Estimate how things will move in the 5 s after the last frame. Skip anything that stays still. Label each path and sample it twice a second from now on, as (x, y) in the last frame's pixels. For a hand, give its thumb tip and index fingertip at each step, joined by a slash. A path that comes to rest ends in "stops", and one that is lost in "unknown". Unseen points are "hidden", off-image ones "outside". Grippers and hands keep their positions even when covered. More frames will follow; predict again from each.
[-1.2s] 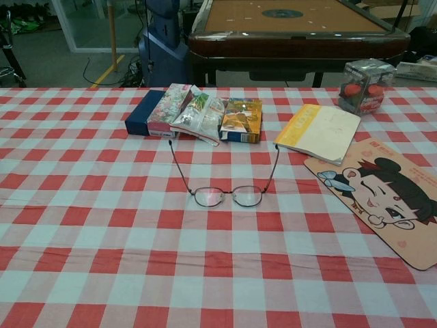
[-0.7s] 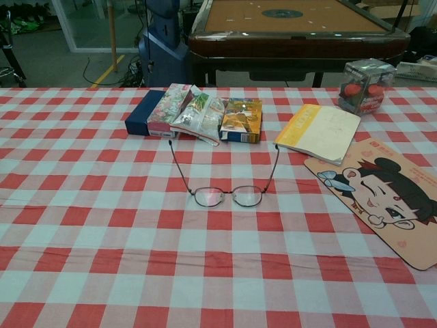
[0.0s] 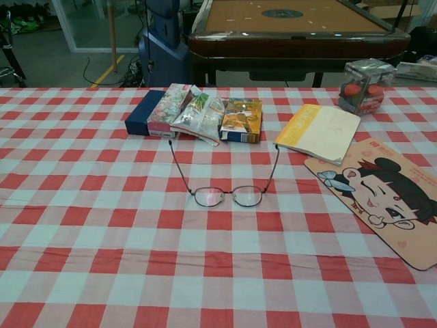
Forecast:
thin-framed eyeglasses: (226, 183) (226, 183) (226, 183) (228, 185) (235, 189) (239, 190) stops
silver robot hand: outside (403, 156)/(355, 113) (329, 171)/(283, 137) (286, 184)/(244, 150) (259, 200)/(219, 172) (246, 216)/(208, 191) (246, 219)/(210, 197) (269, 170)/(230, 142) (286, 164)/(234, 130) (280, 180)/(230, 148) (267, 196)/(226, 169)

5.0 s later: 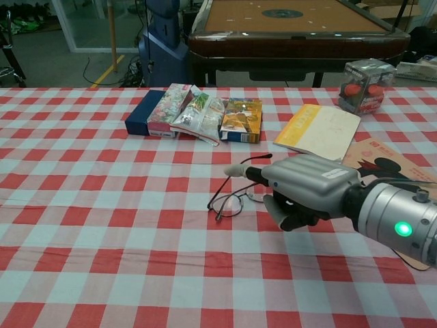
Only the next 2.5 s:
silver robot hand: (266, 197)/(225, 171) (272, 204)/(234, 179) (277, 196)/(241, 170) (334, 159)/(295, 124) (414, 121)/(373, 71) outside

